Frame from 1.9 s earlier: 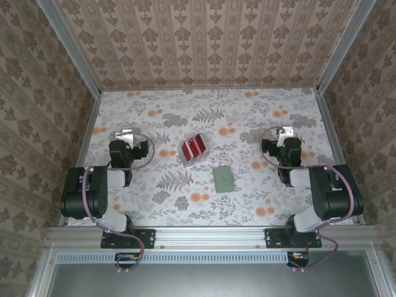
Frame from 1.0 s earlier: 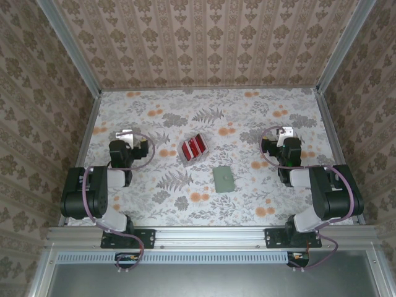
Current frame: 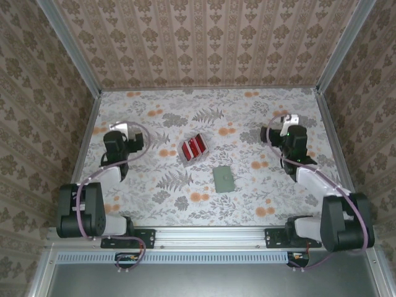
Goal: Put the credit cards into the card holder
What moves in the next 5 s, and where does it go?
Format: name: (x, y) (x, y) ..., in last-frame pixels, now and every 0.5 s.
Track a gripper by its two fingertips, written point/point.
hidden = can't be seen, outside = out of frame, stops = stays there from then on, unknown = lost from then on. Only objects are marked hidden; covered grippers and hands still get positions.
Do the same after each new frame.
green card holder: (223, 179) (223, 179) (223, 179) (223, 179) (223, 179) (223, 179) (222, 176) (223, 163) (221, 153) (222, 148) (224, 149)
robot's left gripper: (114, 136)/(136, 134) (131, 142)/(152, 139) (179, 165)/(198, 170) (184, 170)/(203, 171) (183, 171)/(201, 172) (184, 172)/(203, 173) (191, 169)/(207, 169) (201, 163)/(214, 162) (210, 152)/(220, 149) (217, 144)/(220, 143) (220, 150)/(222, 149)
robot's right gripper: (266, 127)/(288, 128) (242, 147)/(259, 150) (224, 174)/(234, 171) (222, 179)/(230, 176) (223, 177)/(229, 174) (225, 174)/(225, 174) (223, 170)/(223, 170) (224, 158)/(224, 158) (223, 146)/(223, 146) (223, 138)/(223, 138) (239, 148)/(239, 148)

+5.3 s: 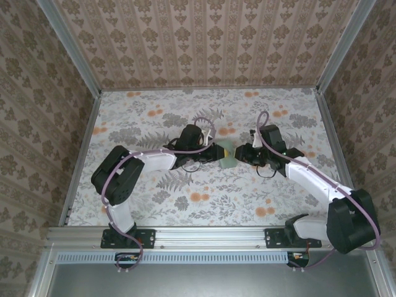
green card holder: (226, 153) (230, 150) (230, 150) (229, 157) (228, 169) (227, 173) (226, 176) stops
robot's left gripper: (224, 156)/(226, 155) (228, 152)/(230, 152) (228, 153)/(230, 152) (227, 153)/(229, 153) (225, 170)/(227, 170) (216, 175)/(225, 174) (204, 169)/(213, 168) (201, 170)/(210, 169) (203, 169)/(212, 167) (210, 170)/(218, 168) (213, 173)/(220, 171)
robot's right gripper: (235, 154)/(239, 155) (233, 153)/(239, 154) (231, 151)/(238, 153) (230, 152)/(240, 152) (235, 152)/(242, 152) (234, 175)/(241, 175) (225, 176)/(234, 174) (225, 174)/(232, 172) (228, 173)/(228, 173) (225, 167)/(225, 167) (230, 162)/(230, 162)

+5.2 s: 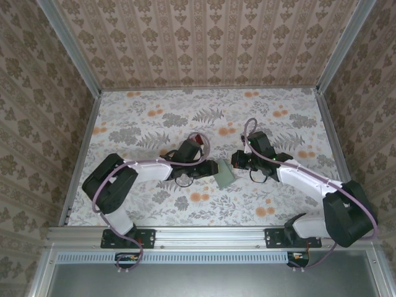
green card holder: (223, 173) (219, 174) (214, 176) (214, 177) (220, 176) stops
robot's left gripper: (209, 173)/(217, 171) (201, 170)/(210, 168) (196, 171)/(205, 169) (193, 170)/(202, 168) (197, 170)/(206, 168) (200, 167)/(209, 165) (198, 166)/(207, 164) (194, 166)/(203, 164) (192, 168)/(201, 166) (188, 170)/(197, 168) (188, 170)/(197, 167)
robot's right gripper: (232, 160)/(232, 160) (223, 159)/(223, 159) (220, 159)/(220, 159) (226, 160)/(226, 160) (245, 171)/(245, 171) (243, 154)/(250, 156) (220, 164)/(225, 163) (223, 178)/(230, 178) (210, 181)/(224, 177) (208, 182)/(221, 177) (208, 180)/(221, 176)

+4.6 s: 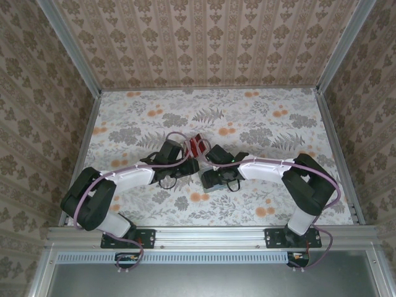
robot's left gripper: (188, 170)/(197, 168) (188, 170)/(197, 167) (188, 169)/(197, 167) (189, 169)/(196, 167) (191, 174)/(198, 173) (193, 173)/(200, 171) (194, 167)/(201, 166) (201, 171)/(207, 170) (204, 173)/(208, 172) stops
robot's right gripper: (206, 182)/(221, 178) (208, 181)/(221, 177) (210, 180)/(217, 178) (213, 177)/(216, 177) (213, 176)/(215, 177) (213, 176)/(215, 177) (213, 177)/(215, 177) (214, 177)/(215, 177) (213, 177)/(217, 177) (220, 171)/(223, 171) (210, 186)/(211, 186)

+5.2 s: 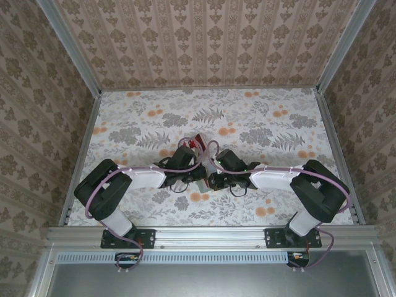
robot's left gripper: (204, 174)/(205, 173) (204, 173)/(204, 173) (204, 173)/(204, 173) (204, 173)/(204, 173) (204, 173)/(204, 173) (204, 173)/(204, 173) (204, 173)/(204, 173) (192, 172)/(194, 172) (190, 172)/(194, 171) (189, 173)/(195, 171) (170, 163)/(178, 159)
robot's right gripper: (209, 183)/(210, 182) (226, 173)/(227, 173) (225, 167)/(229, 167) (224, 174)/(232, 174) (224, 176)/(230, 176) (219, 172)/(225, 172) (210, 173)/(216, 173) (206, 176)/(212, 176) (203, 178)/(209, 178) (207, 175)/(213, 174) (195, 148)/(205, 146)

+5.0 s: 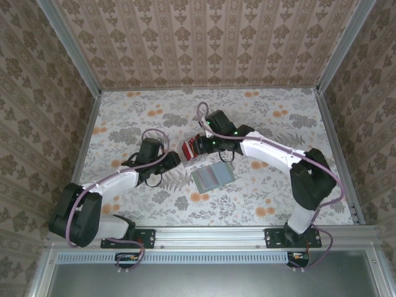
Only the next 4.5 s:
robot's left gripper: (170, 163)/(178, 159) (174, 158)/(181, 154) (177, 159)/(185, 155) (181, 159)/(188, 155) stops
robot's right gripper: (195, 148)/(205, 146) (199, 142)/(209, 140) (189, 146)/(199, 145) (191, 147)/(201, 145) (191, 147)/(200, 145) (193, 146)/(200, 144) (194, 144)/(198, 143) stops

